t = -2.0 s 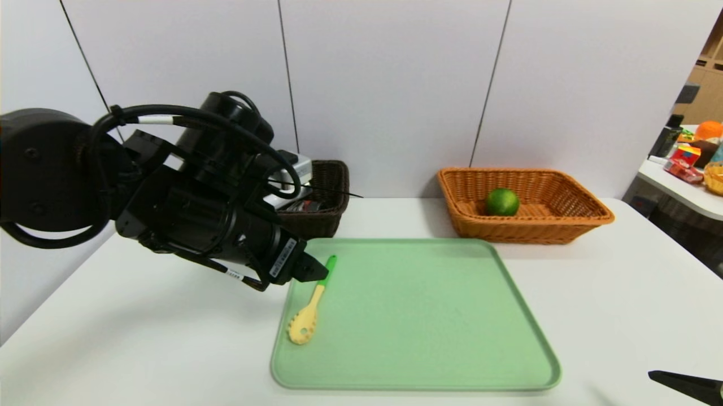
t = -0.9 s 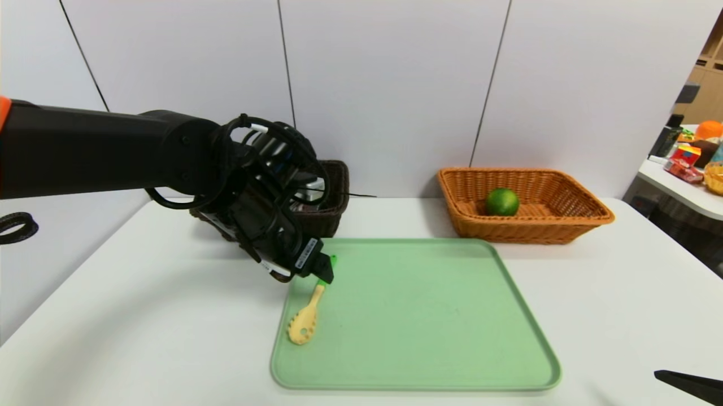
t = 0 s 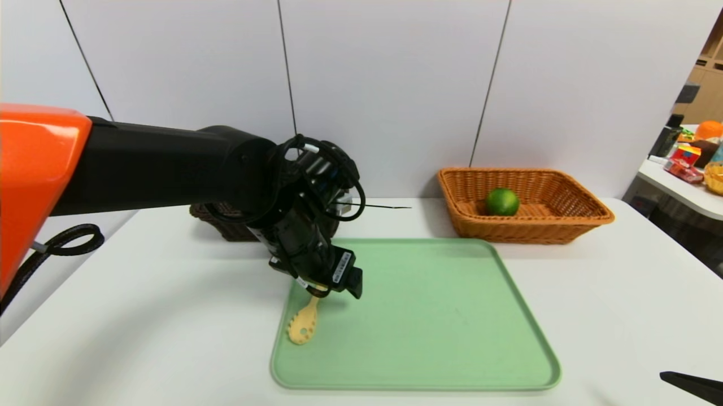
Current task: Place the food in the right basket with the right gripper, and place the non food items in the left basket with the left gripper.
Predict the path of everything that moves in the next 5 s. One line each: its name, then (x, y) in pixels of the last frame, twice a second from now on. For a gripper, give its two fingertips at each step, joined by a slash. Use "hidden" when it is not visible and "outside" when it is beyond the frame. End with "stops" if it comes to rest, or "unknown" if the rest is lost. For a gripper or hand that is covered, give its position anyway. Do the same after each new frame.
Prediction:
yellow pasta spoon with green handle: (312, 303) (312, 303) (312, 303) (312, 303) (313, 302) (317, 301) (314, 289) (286, 253) (258, 198) (261, 179) (271, 175)
robot's left gripper: (301, 276)/(353, 294) (301, 281)/(351, 299) (297, 285)/(347, 302) (298, 288)/(347, 305) (305, 292)/(337, 304) (320, 299)/(321, 299) (317, 285)/(319, 285) (290, 253)/(291, 254) (251, 200)/(252, 202) (258, 187)/(258, 189) (271, 181)/(271, 183)
robot's right gripper: outside/(661, 379) outside/(666, 379) outside/(665, 378) outside/(664, 378) outside/(663, 378) outside/(661, 378) outside/(654, 377) outside/(648, 375) outside/(645, 371) stops

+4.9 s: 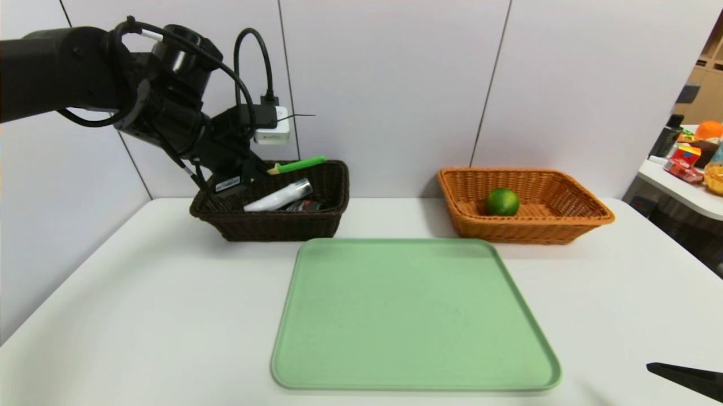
yellow pasta spoon with green handle: (270, 174) (278, 180) (283, 186) (284, 190) (285, 194) (278, 190) (278, 203) stops
robot's left gripper: (269, 180)/(270, 181) (281, 183)/(281, 184) (282, 191)/(282, 192) (285, 201)/(285, 203) (286, 199)/(286, 200) (278, 182)/(278, 183) (273, 165)/(276, 191) (259, 154)/(263, 195) (211, 193)/(219, 247) (166, 234)/(187, 297) (132, 267)/(174, 319)
robot's right gripper: outside/(646, 370) outside/(645, 372) outside/(645, 372) outside/(644, 373) outside/(642, 375) outside/(637, 379) outside/(636, 376) outside/(636, 372) outside/(637, 364) outside/(641, 353) (611, 398)/(656, 335)

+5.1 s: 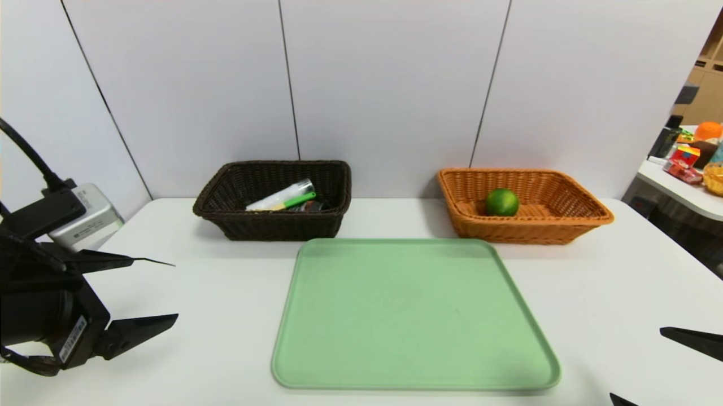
robot's left gripper: (128, 272)/(172, 322) (97, 302)/(156, 337) (60, 321)/(129, 347) (16, 333)/(96, 348) outside/(79, 357) (19, 366)/(88, 396) (30, 385)/outside (33, 402)/outside outside outside outside
robot's right gripper: (613, 395)/(660, 334) (636, 373)/(696, 326) (648, 358)/(715, 318) (656, 350)/outside (669, 350)/outside (680, 355)/outside (683, 374)/outside (693, 384)/outside (703, 398)/outside outside outside

